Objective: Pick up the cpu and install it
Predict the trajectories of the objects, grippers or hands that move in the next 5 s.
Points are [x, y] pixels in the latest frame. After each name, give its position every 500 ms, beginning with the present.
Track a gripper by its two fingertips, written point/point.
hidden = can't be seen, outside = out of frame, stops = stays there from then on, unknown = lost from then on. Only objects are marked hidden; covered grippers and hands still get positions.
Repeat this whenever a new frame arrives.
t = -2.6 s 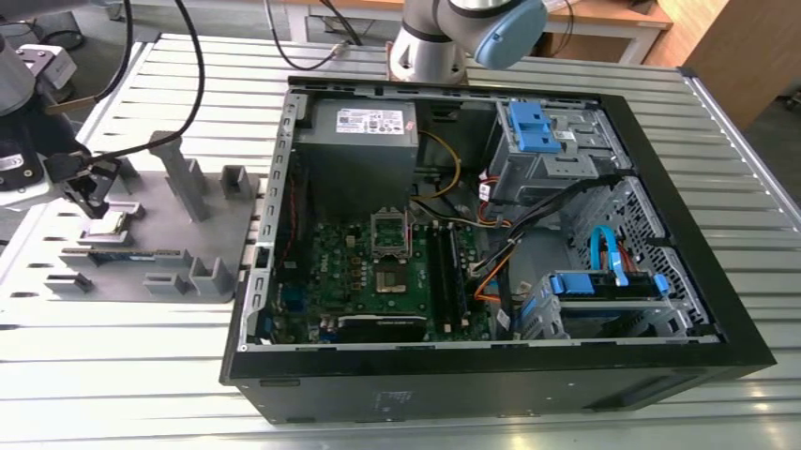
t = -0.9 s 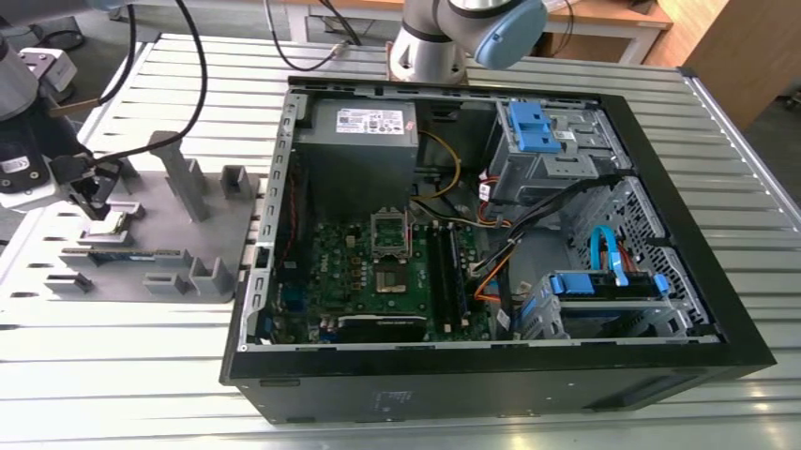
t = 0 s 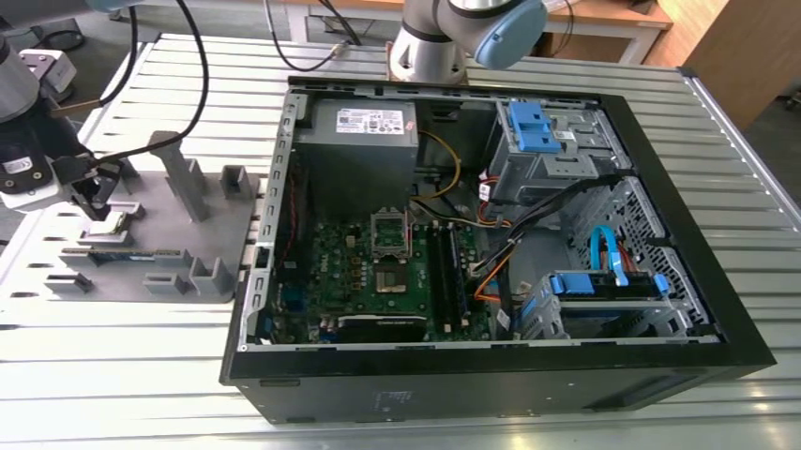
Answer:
gripper: [110, 224]/[109, 224] [110, 224]/[110, 224] [110, 225]/[110, 225] [110, 225]/[110, 225] [111, 225]/[110, 225] [118, 225]/[102, 225] [125, 224]/[95, 224] [129, 224]/[90, 224] stops

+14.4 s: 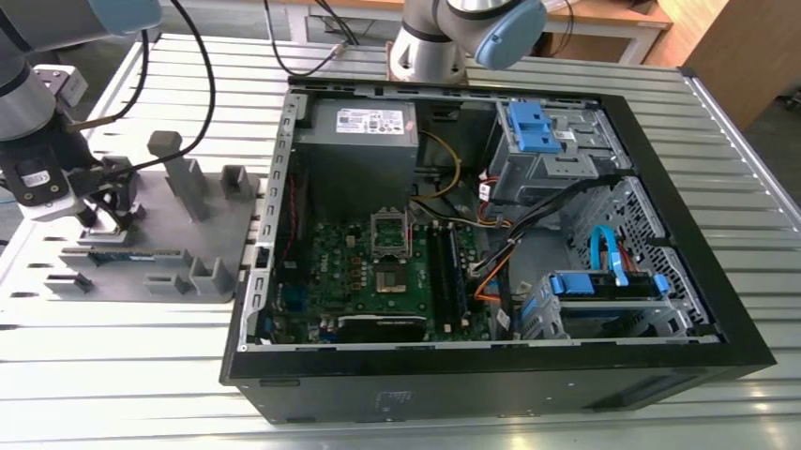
silver CPU chip: [108, 224] [107, 223] [106, 222] [106, 221] [104, 218] [100, 214] [96, 210] [92, 206] [89, 203] [87, 200] [85, 198]
gripper: [131, 230]/[101, 230] [130, 229]/[100, 228] [129, 229]/[99, 228] [129, 229]/[99, 229] [129, 228]/[99, 228] [127, 225]/[96, 225] [123, 221]/[92, 221] [120, 216]/[88, 216] [116, 212]/[84, 212] [113, 208]/[80, 208] [111, 206]/[79, 206]

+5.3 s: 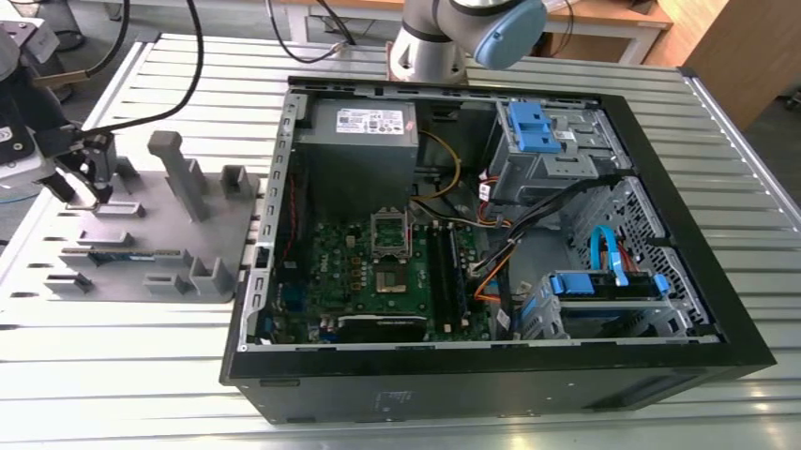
silver CPU chip: [84, 196] [81, 192] [77, 188] [74, 184] [70, 180] [64, 175] [60, 170] stops
gripper: [111, 206]/[79, 206] [110, 205]/[78, 205] [107, 201]/[74, 201] [103, 196]/[69, 196] [99, 191]/[65, 191] [94, 185]/[60, 185] [90, 180]/[55, 180] stops

